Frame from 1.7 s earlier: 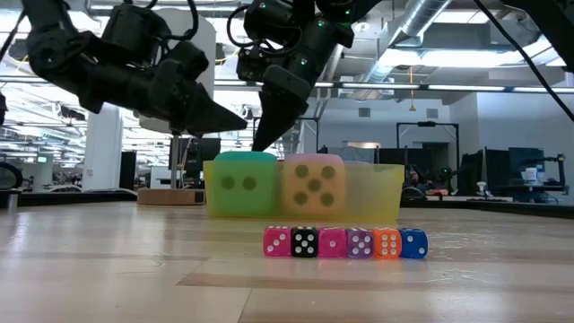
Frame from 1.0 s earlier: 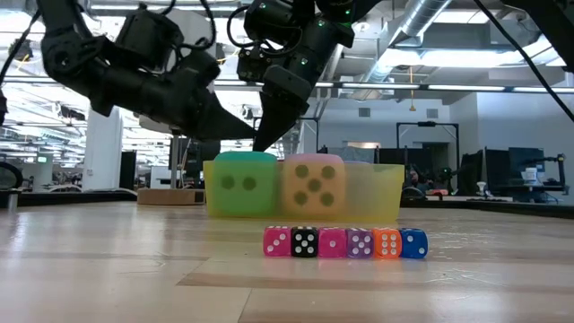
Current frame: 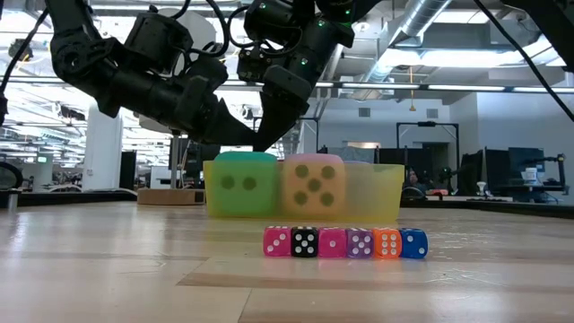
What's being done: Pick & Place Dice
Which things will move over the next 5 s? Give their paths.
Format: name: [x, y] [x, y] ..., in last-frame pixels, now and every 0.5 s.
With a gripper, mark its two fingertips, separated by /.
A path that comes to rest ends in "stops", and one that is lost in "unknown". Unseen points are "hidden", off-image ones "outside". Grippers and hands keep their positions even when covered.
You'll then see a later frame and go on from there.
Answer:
robot's left gripper: [260, 141]/[260, 141] [260, 141]/[260, 141] [263, 135]/[263, 135] [263, 121]/[263, 121] [238, 93]/[238, 93] [218, 88]/[218, 88] [221, 81]/[221, 81] [219, 86]/[219, 86] [222, 66]/[222, 66] stops
robot's right gripper: [254, 151]/[256, 153] [256, 152]/[257, 153] [256, 151]/[258, 153] [257, 140]/[258, 142] [267, 126]/[269, 130] [272, 117]/[273, 120] [275, 116]/[276, 117] [254, 105]/[255, 106] [246, 97]/[246, 97] [241, 96]/[241, 96] [279, 90]/[279, 90]

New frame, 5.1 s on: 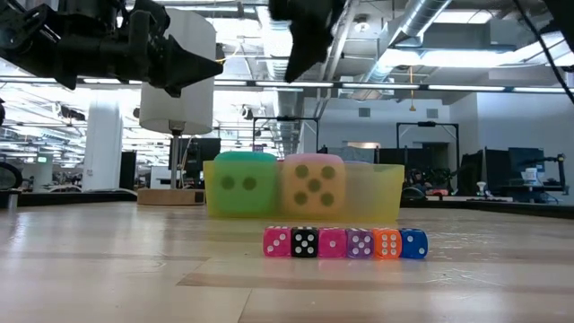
robot's left gripper: [222, 68]/[222, 68] [222, 70]/[222, 70] [220, 82]/[220, 82] [219, 85]/[219, 85] [220, 79]/[220, 79] [220, 80]/[220, 80] [221, 76]/[221, 76] [221, 70]/[221, 70] [221, 73]/[221, 73] [220, 79]/[220, 79] [220, 79]/[220, 79]
robot's right gripper: [285, 82]/[285, 82] [301, 34]/[301, 34] [328, 89]/[328, 89] [318, 101]/[318, 101] [324, 96]/[324, 96] [331, 86]/[331, 86] [324, 93]/[324, 93] [332, 104]/[332, 104] [315, 86]/[315, 86] [347, 66]/[348, 70] [399, 123]/[392, 140]

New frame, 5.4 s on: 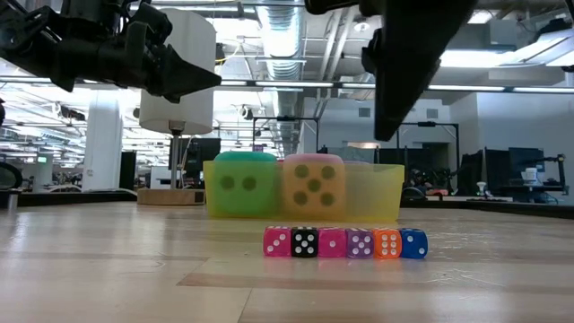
small blue die: [413, 243] [413, 243] [413, 243] [413, 243] [413, 243] [413, 243] [413, 243] [413, 243] [416, 237] [421, 220] [411, 179]
robot's right gripper: [390, 120]/[383, 141] [412, 202]/[398, 201] [424, 250]/[406, 234] [419, 271]/[402, 250] [430, 269]/[415, 255] [430, 265]/[419, 255] [429, 265]/[418, 255] [430, 267]/[415, 253] [428, 266]/[415, 254] [436, 263]/[429, 257] [437, 198]/[432, 197]

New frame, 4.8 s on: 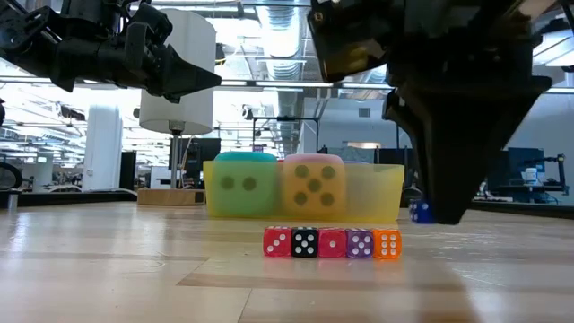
small blue die: [424, 210] [383, 140] [332, 106] [313, 116] [300, 118] [295, 127] [298, 141] [300, 140] [300, 140] [295, 152] [295, 152]
robot's right gripper: [442, 224]/[436, 222] [388, 135]/[387, 137] [337, 113]/[339, 115] [313, 123]/[315, 125] [301, 123]/[303, 125] [289, 136]/[292, 137] [298, 146]/[300, 147] [300, 145]/[302, 146] [301, 145]/[303, 146] [301, 145]/[306, 148] [315, 132]/[318, 135]

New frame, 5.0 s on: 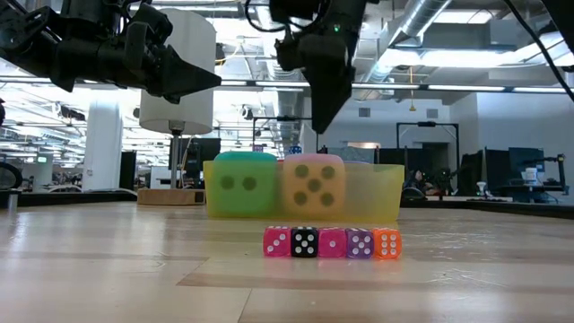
robot's right gripper: [315, 132]/[318, 135] [339, 118]/[340, 120] [360, 93]/[360, 93] [368, 108]/[368, 108] [375, 140]/[375, 140] [370, 142]/[370, 142] [367, 143]/[367, 143] [361, 79]/[361, 79] [355, 47]/[355, 47] [363, 65]/[363, 65] [380, 118]/[380, 118]

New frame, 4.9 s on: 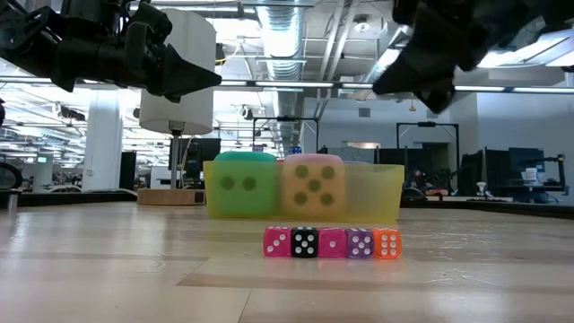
small orange die: [387, 243] [387, 243] [387, 243] [387, 243] [387, 243] [386, 243] [386, 242] [385, 242] [385, 242] [391, 211] [399, 172]
robot's right gripper: [373, 91]/[373, 91] [368, 155]/[368, 155] [384, 176]/[384, 176] [415, 172]/[413, 178] [414, 162]/[404, 185] [390, 219]/[382, 227] [391, 232]/[382, 237] [387, 245]/[376, 244] [390, 258]/[381, 255] [393, 256]/[388, 255] [399, 186]/[396, 187]

